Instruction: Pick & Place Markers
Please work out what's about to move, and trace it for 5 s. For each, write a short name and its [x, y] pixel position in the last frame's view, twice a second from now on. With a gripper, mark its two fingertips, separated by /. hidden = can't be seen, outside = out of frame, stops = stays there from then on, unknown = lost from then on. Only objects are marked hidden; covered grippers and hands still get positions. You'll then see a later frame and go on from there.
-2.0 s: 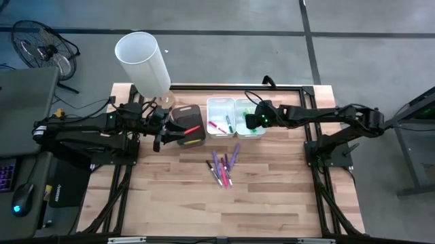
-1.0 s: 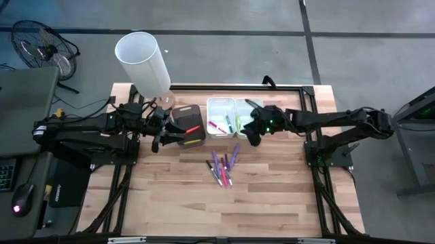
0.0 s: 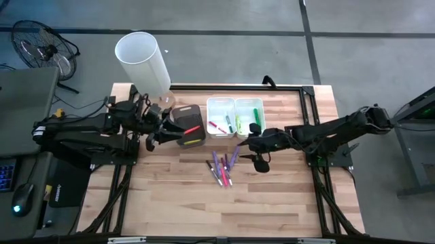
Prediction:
robot's left gripper: [184, 130]/[182, 136] [174, 131]/[170, 138] [169, 137]/[163, 143] [166, 140]/[160, 147] [167, 141]/[161, 148] stops
robot's right gripper: [239, 157]/[238, 147] [226, 156]/[227, 148] [219, 154]/[225, 151] [225, 156]/[232, 156] [230, 157]/[237, 158] [230, 154]/[237, 155] [232, 158]/[240, 159] [231, 158]/[238, 158] [230, 155]/[237, 156] [230, 159]/[238, 159] [231, 165]/[238, 165]

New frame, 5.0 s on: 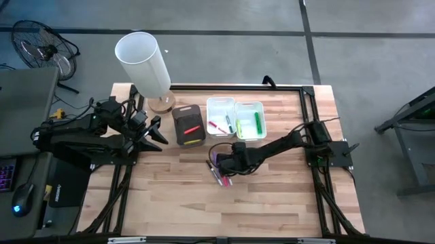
light purple marker: hidden hidden hidden hidden [234, 160] [230, 144] [245, 126] [267, 118] [259, 116] [254, 115] [253, 116]
robot's left gripper: [167, 144]/[161, 150] [167, 144]/[161, 150] [167, 144]/[161, 150] [168, 142]/[163, 148] [184, 143]/[180, 149] [199, 139]/[195, 146] [205, 136]/[200, 144] [205, 137]/[200, 144] [205, 137]/[200, 144] [205, 138]/[202, 146] [203, 143]/[201, 150]
robot's right gripper: [231, 165]/[238, 165] [234, 168]/[237, 168] [240, 175]/[242, 175] [243, 179]/[246, 179] [237, 171]/[240, 170] [235, 153]/[238, 151] [248, 136]/[251, 134] [267, 128]/[270, 127] [257, 129]/[260, 128] [252, 121]/[254, 121] [251, 123]/[253, 123]

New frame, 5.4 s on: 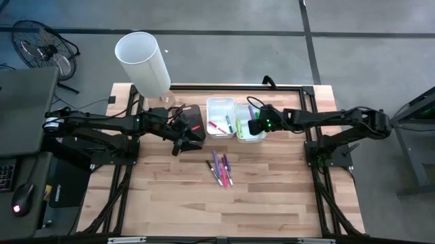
robot's left gripper: [204, 141]/[202, 148] [204, 135]/[204, 142] [204, 135]/[204, 142] [204, 135]/[204, 142] [203, 142]/[201, 149] [201, 148]/[196, 156] [191, 149]/[184, 158] stops
robot's right gripper: [251, 125]/[253, 124] [251, 126]/[254, 125] [251, 126]/[255, 125] [246, 127]/[249, 125] [244, 144]/[246, 141] [236, 155]/[238, 151] [231, 164]/[235, 160] [228, 166]/[232, 162] [229, 165]/[232, 162] [233, 167]/[236, 164] [233, 169]/[236, 166]

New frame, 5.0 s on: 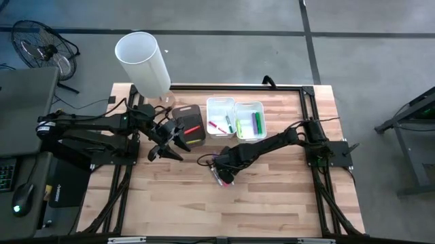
robot's left gripper: [190, 152]/[182, 160] [193, 145]/[188, 154] [197, 144]/[193, 152] [204, 140]/[203, 147] [215, 135]/[212, 142] [222, 131]/[219, 138] [221, 134]/[220, 139] [221, 136]/[220, 137] [221, 136]/[220, 137] [220, 136]/[220, 138] [216, 138]/[216, 140]
robot's right gripper: [233, 169]/[236, 166] [237, 170]/[237, 169] [238, 167]/[238, 166] [232, 151]/[233, 150] [221, 148]/[221, 147] [215, 144]/[217, 143] [216, 145]/[217, 143] [220, 142]/[221, 141] [220, 145]/[221, 143] [224, 147]/[228, 141] [246, 142]/[252, 136]

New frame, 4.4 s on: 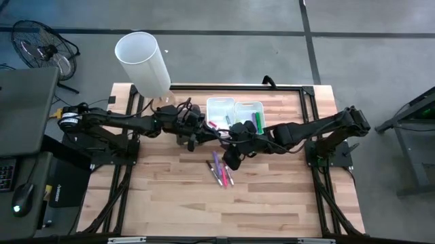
thin dark purple marker: [219, 137] [215, 140] [199, 135] [193, 136] stops
robot's left gripper: [221, 135]/[220, 137] [218, 138]/[217, 139] [204, 137]/[205, 139] [193, 126]/[194, 128] [187, 125]/[189, 126] [188, 129]/[189, 129] [187, 128]/[191, 131] [189, 133]/[193, 136] [189, 142]/[191, 146] [187, 153]/[188, 158] [185, 158]/[186, 163]
robot's right gripper: [221, 146]/[224, 142] [243, 143]/[248, 136] [251, 144]/[257, 137] [251, 143]/[257, 136] [250, 141]/[256, 135] [249, 141]/[255, 135] [249, 142]/[255, 136] [249, 143]/[255, 137] [248, 149]/[254, 143] [235, 172]/[240, 167] [228, 171]/[233, 166]

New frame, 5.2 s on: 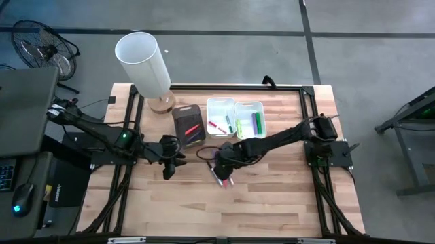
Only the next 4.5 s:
white marker with dark red cap: [228, 171] [228, 171] [230, 171] [234, 170] [235, 169] [236, 169] [237, 169] [240, 169] [240, 171] hidden
robot's right gripper: [225, 169]/[231, 164] [225, 168]/[230, 164] [226, 170]/[231, 166] [231, 174]/[237, 169] [233, 175]/[239, 171] [234, 173]/[238, 171] [236, 172]/[238, 171] [237, 170]/[239, 169] [238, 173]/[239, 173] [233, 167]/[234, 166]

